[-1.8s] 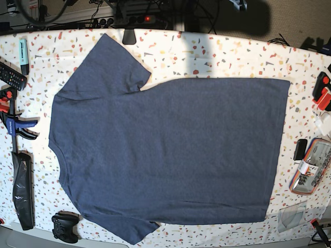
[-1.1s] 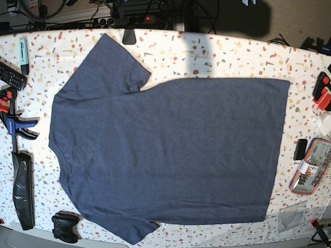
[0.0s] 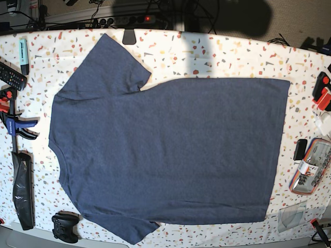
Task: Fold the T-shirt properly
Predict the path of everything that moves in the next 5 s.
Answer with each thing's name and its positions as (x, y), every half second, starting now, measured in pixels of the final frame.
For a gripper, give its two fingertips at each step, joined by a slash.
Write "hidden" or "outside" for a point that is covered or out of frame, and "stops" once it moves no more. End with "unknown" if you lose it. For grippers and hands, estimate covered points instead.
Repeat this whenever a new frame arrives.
robot's left gripper: outside (268, 1)/outside (287, 36)/(278, 30) (300, 82)/(289, 71) (269, 82)/(264, 70) (272, 85)/(268, 76) (265, 78)/(265, 77) (265, 77)/(264, 77) (265, 77)/(265, 77) (265, 77)/(264, 77) (262, 76)/(262, 75)
robot's right gripper: outside outside (115, 2)/(107, 10) (92, 42)/(84, 50) (91, 43)/(82, 51) (90, 46)/(81, 54) (91, 47)/(82, 55) (88, 50)/(74, 68) (88, 57)/(80, 75) (92, 69)/(90, 75) (88, 72)/(88, 73)

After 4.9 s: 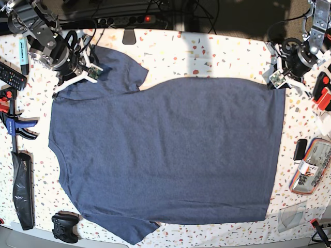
blue T-shirt: (160, 145) (155, 127) (153, 110) (150, 124) (152, 133) (148, 135) (146, 136) (146, 136) (146, 136) (146, 133) (145, 122)
robot's left gripper: (263, 77)/(263, 77) (260, 67)/(260, 66) (280, 56)/(279, 55) (284, 74)/(283, 74) (293, 103)/(293, 103) (289, 107)/(289, 107) (291, 115)/(282, 110) (279, 109)/(278, 109) (256, 100)/(255, 100) (258, 91)/(257, 91) (281, 71)/(281, 71)
robot's right gripper: (89, 75)/(89, 75) (76, 46)/(75, 46) (79, 18)/(79, 19) (64, 68)/(64, 68) (67, 96)/(67, 96) (63, 91)/(62, 92) (68, 89)/(58, 96) (70, 102)/(67, 103) (73, 95)/(73, 95) (75, 81)/(74, 81) (73, 62)/(73, 62)

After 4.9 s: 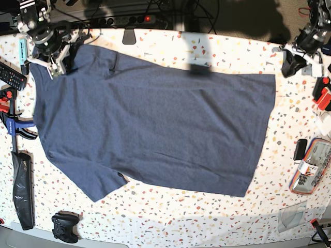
robot's left gripper: (281, 75)/(281, 75) (273, 73)/(273, 73) (267, 88)/(261, 86) (259, 89)/(252, 86) (265, 93)/(258, 90) (258, 94)/(258, 94) (276, 98)/(265, 95) (268, 89)/(257, 86) (261, 87)/(253, 85) (260, 90)/(258, 90) (264, 91)/(256, 90)
robot's right gripper: (74, 63)/(74, 63) (72, 68)/(72, 68) (71, 70)/(71, 70) (71, 69)/(71, 69) stops

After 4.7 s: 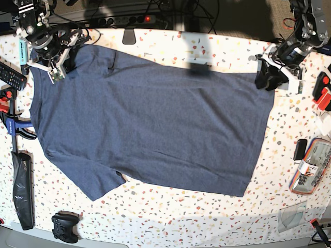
robot's left gripper: (262, 90)/(254, 89) (260, 91)/(254, 90) (259, 93)/(258, 93) (261, 112)/(260, 112) (282, 113)/(276, 109) (269, 100)/(265, 92) (265, 93)/(263, 84) (264, 95)/(263, 86) (268, 107)/(266, 97) (261, 97)/(259, 86) (260, 86)/(259, 78)

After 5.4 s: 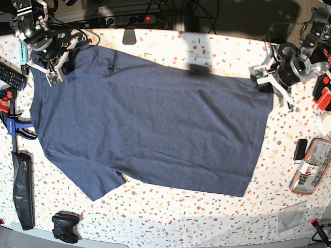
blue T-shirt: (143, 122) (143, 122) (143, 122) (143, 122) (143, 121) (144, 119) (146, 117) (147, 110) (148, 102) (147, 98) (147, 98)
robot's left gripper: (260, 83)/(259, 82) (269, 101)/(269, 100) (270, 117)/(270, 116) (286, 116)/(280, 105) (269, 119)/(269, 119) (241, 107)/(241, 107) (241, 92)/(240, 92) (257, 65)/(257, 65) (254, 55)/(253, 55) (264, 79)/(250, 72) (281, 135)/(267, 132)
robot's right gripper: (74, 67)/(74, 67) (74, 67)/(74, 67) (74, 67)/(74, 67) (74, 67)/(74, 67) (80, 70)/(80, 70) (83, 69)/(83, 69) (76, 66)/(76, 66) (76, 67)/(76, 67) (70, 58)/(70, 58) (59, 75)/(43, 81) (55, 102)/(39, 106)

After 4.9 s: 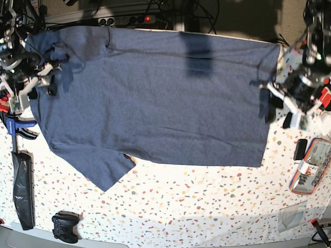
blue T-shirt: (147, 98) (147, 98) (147, 98) (147, 98) (147, 98) (147, 98) (147, 98) (146, 101) (144, 108) (140, 116) (142, 116)
robot's left gripper: (280, 126)/(265, 122) (271, 157)/(260, 157) (256, 158)/(246, 159) (248, 152)/(248, 152) (252, 155)/(252, 155) (251, 156)/(251, 156) (251, 156)/(250, 156) (250, 156)/(249, 156) (248, 169)/(247, 169) (236, 191)/(236, 191) (251, 166)/(251, 165)
robot's right gripper: (56, 98)/(40, 102) (54, 105)/(38, 109) (53, 105)/(37, 109) (51, 114)/(35, 117) (66, 147)/(52, 149) (60, 164)/(47, 165) (60, 149)/(53, 149) (58, 154)/(57, 154) (48, 166)/(48, 167) (39, 171)/(38, 171) (44, 166)/(44, 166)

